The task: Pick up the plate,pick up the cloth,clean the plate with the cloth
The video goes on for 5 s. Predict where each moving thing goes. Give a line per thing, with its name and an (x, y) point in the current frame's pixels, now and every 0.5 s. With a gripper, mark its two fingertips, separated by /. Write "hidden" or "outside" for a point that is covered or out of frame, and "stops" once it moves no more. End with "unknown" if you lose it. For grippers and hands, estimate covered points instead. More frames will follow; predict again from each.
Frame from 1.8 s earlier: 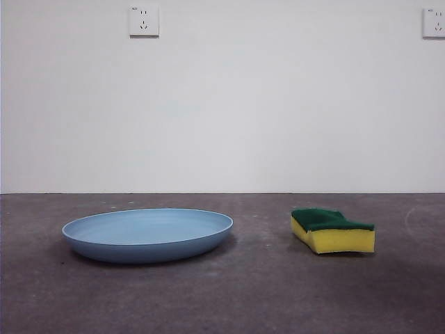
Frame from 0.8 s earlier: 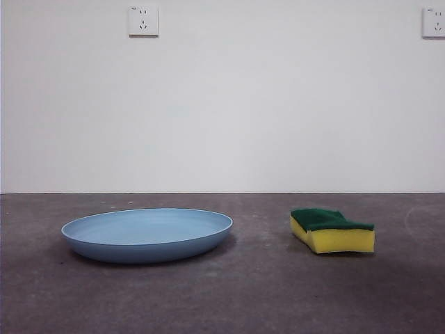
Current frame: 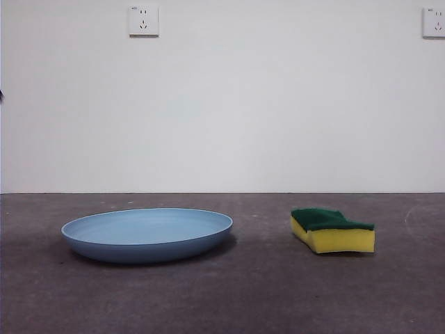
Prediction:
blue plate: (147, 235) (147, 235) (147, 235) (147, 235) (146, 190) (137, 106) (129, 84) (157, 129) (207, 138) (226, 133) (238, 118)
yellow and green sponge: (332, 231) (332, 231) (332, 231) (332, 231) (332, 231) (332, 231) (332, 234) (300, 144) (214, 121) (279, 135) (238, 103)
left gripper: outside (25, 132)/(53, 111) (38, 197)/(77, 178) (69, 229)/(84, 222) (84, 185)/(91, 181) (76, 97)/(83, 94) (69, 73)/(75, 70) (97, 111)/(104, 109) (144, 115)/(150, 112) (157, 110)/(164, 107) (167, 102)/(173, 100)
right gripper: outside (422, 98)/(444, 118) (416, 96)/(444, 117) (415, 96)/(444, 117) (392, 97)/(432, 118) (328, 170)/(367, 177) (320, 222)/(336, 222) (299, 136)/(307, 138) (214, 112)/(223, 115) (277, 131)/(285, 132) (234, 99)/(242, 101)

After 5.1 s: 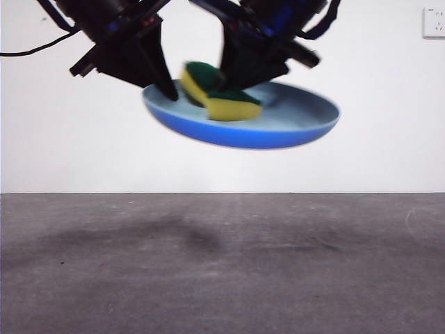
blue plate: (241, 114) (243, 118) (237, 124) (190, 187) (160, 229) (159, 236) stops
yellow and green sponge: (220, 94) (280, 112) (264, 95) hidden hidden (340, 36) (313, 147) (336, 230) (337, 234) stops
left gripper: (169, 100)/(175, 98) (170, 102)/(176, 100) (164, 113)/(170, 110) (127, 170)/(133, 169) (99, 214)/(112, 215) (97, 195)/(126, 193) (99, 112)/(138, 100) outside outside outside outside
right gripper: (216, 89)/(224, 92) (276, 109)/(285, 110) (264, 95)/(272, 95) outside outside outside (307, 143)/(319, 143) (311, 222)/(346, 218) (301, 179)/(350, 184) (307, 0)/(349, 27) outside

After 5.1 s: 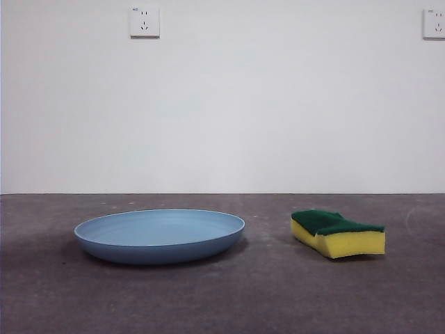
right gripper: outside (404, 40)/(407, 45) (404, 40)/(407, 45) (404, 40)/(407, 45) (404, 40)/(407, 45) (404, 40)/(407, 45) (404, 40)/(407, 45) (404, 40)/(407, 45) (409, 33)/(412, 39) (420, 19)/(423, 24) outside

